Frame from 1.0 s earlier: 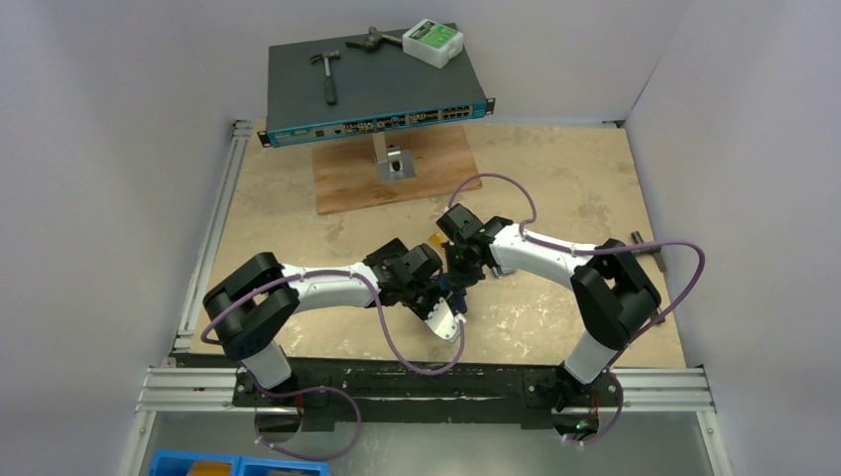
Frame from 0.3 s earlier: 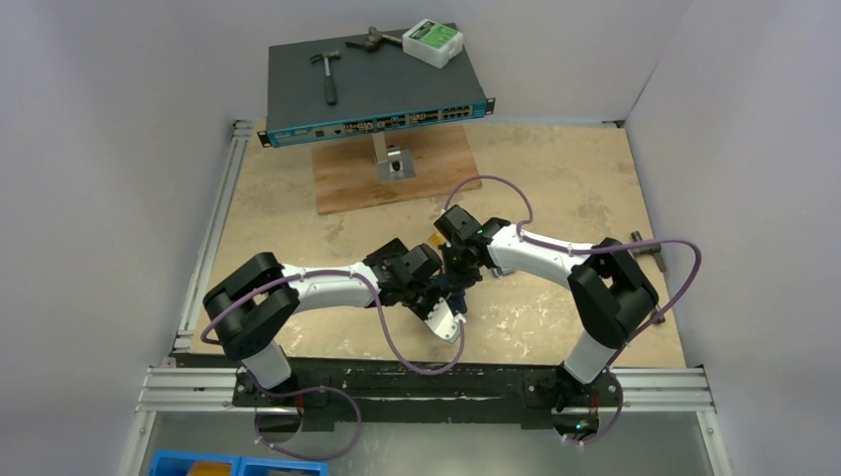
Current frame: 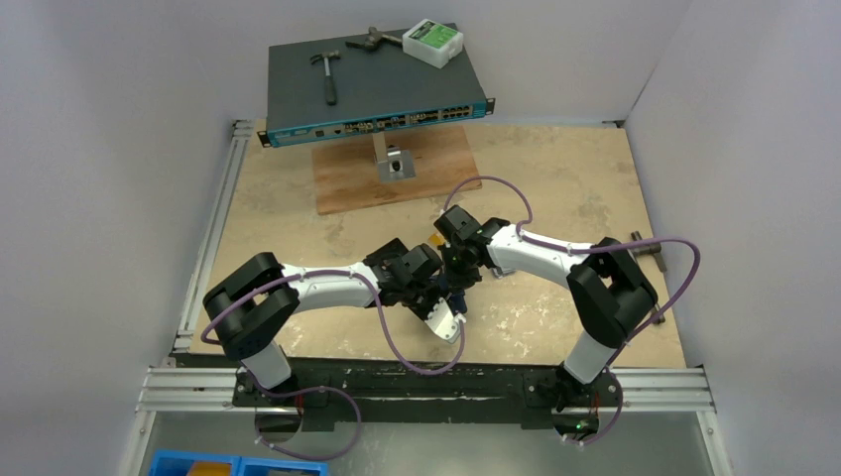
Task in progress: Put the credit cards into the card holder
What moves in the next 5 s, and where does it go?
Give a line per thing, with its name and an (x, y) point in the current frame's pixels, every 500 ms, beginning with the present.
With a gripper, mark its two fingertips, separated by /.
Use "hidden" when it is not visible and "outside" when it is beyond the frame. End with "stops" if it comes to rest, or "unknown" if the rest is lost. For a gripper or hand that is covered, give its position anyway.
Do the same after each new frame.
robot's left gripper: (439, 301)/(437, 304) (439, 301)/(436, 304) (438, 302)/(436, 304) (438, 302)/(436, 304) (425, 296)/(422, 302) (391, 285)/(389, 293) (368, 259)/(370, 268) (332, 240)/(349, 275) (272, 211)/(306, 222) (287, 229)/(318, 237) (288, 215)/(320, 222)
robot's right gripper: (449, 292)/(450, 292) (449, 292)/(450, 292) (449, 292)/(450, 292) (448, 294)/(449, 294) (448, 296)/(449, 296) (448, 297)/(449, 297) (447, 285)/(463, 293) (424, 248)/(442, 251) (493, 199)/(532, 205) (554, 221)/(591, 238) (551, 208)/(588, 222)

